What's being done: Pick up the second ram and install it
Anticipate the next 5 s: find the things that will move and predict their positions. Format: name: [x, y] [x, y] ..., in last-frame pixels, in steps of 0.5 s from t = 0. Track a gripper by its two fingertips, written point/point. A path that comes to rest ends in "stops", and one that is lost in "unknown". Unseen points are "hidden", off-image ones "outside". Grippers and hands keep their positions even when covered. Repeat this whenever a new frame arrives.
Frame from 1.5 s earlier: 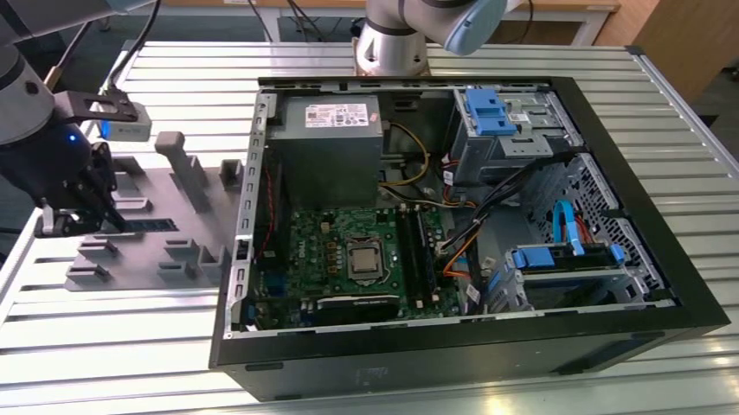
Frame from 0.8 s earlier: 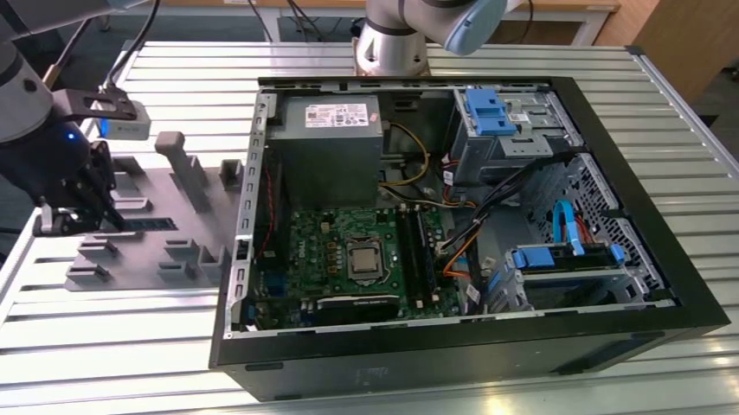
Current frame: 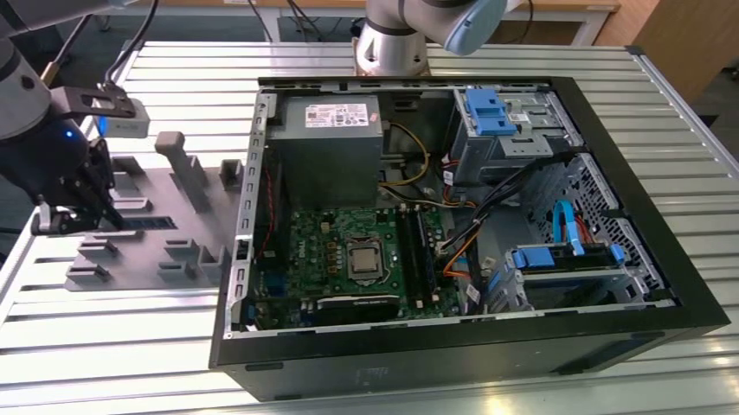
green RAM stick: [119, 225] [118, 224] [117, 222] [116, 221] [115, 220] [114, 219] [113, 218] stops

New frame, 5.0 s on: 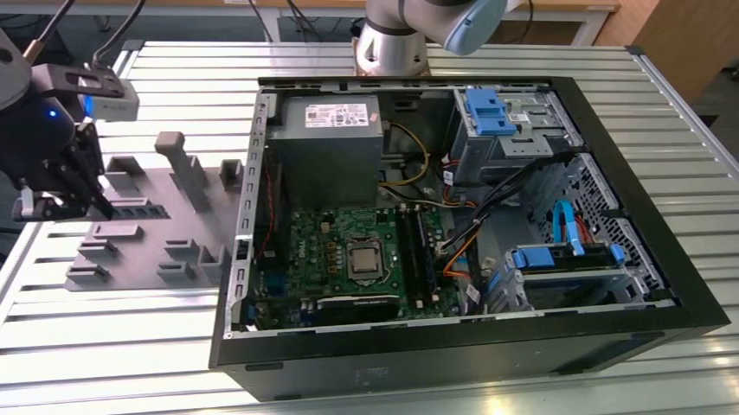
green RAM stick: [110, 213] [109, 212] [108, 211] [106, 210] [105, 209] [104, 207] [103, 206] [102, 205] stops
gripper: [108, 217]/[107, 220] [107, 216]/[106, 219] [106, 215]/[105, 218] [105, 214]/[104, 217] [104, 213]/[103, 215] [103, 211]/[102, 214] [102, 210]/[100, 213] [100, 209]/[99, 212] stops

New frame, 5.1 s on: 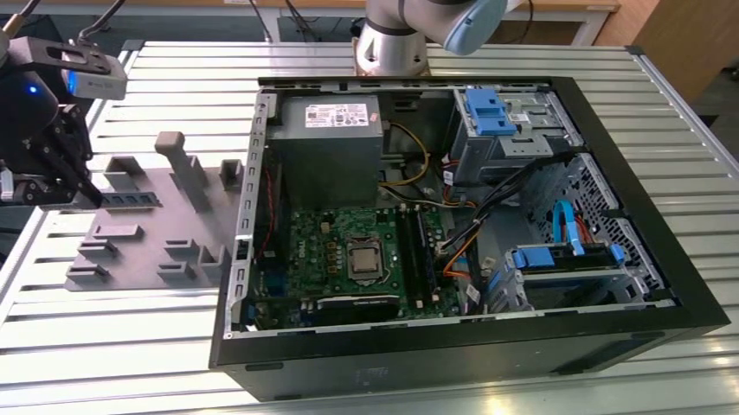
green RAM stick: [98, 201] [97, 200] [95, 199] [95, 197] [94, 196] [92, 194] [90, 192] [89, 190] [87, 188] stops
gripper: [97, 205]/[96, 208] [96, 204]/[95, 207] [95, 203]/[94, 206] [94, 202]/[93, 205] [93, 201]/[92, 204] [92, 200]/[90, 203] [90, 198]/[89, 201] [88, 196]/[87, 199] [86, 194]/[85, 197] stops

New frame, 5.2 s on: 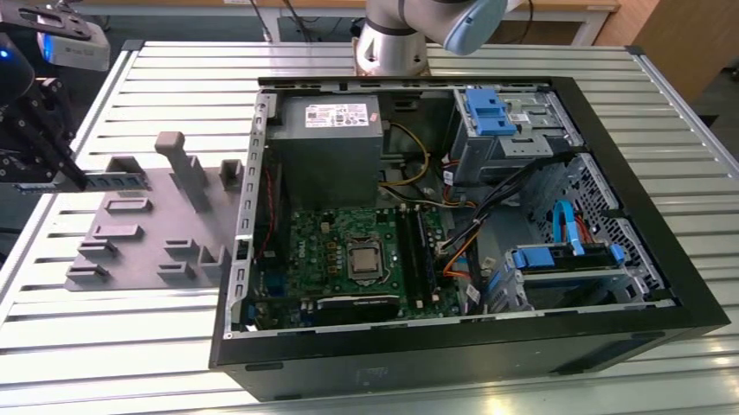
green RAM stick: [82, 183] [80, 181] [78, 179] [76, 177] [74, 175] [71, 173] [69, 170] [68, 168] [66, 166] stops
gripper: [82, 189]/[80, 192] [80, 187]/[78, 190] [78, 185]/[76, 188] [76, 183]/[74, 186] [74, 180]/[72, 184] [72, 178]/[70, 181] [70, 176]/[68, 179] [68, 174]/[66, 177] [66, 172]/[64, 175] [64, 170]/[62, 173] [62, 168]/[60, 171]

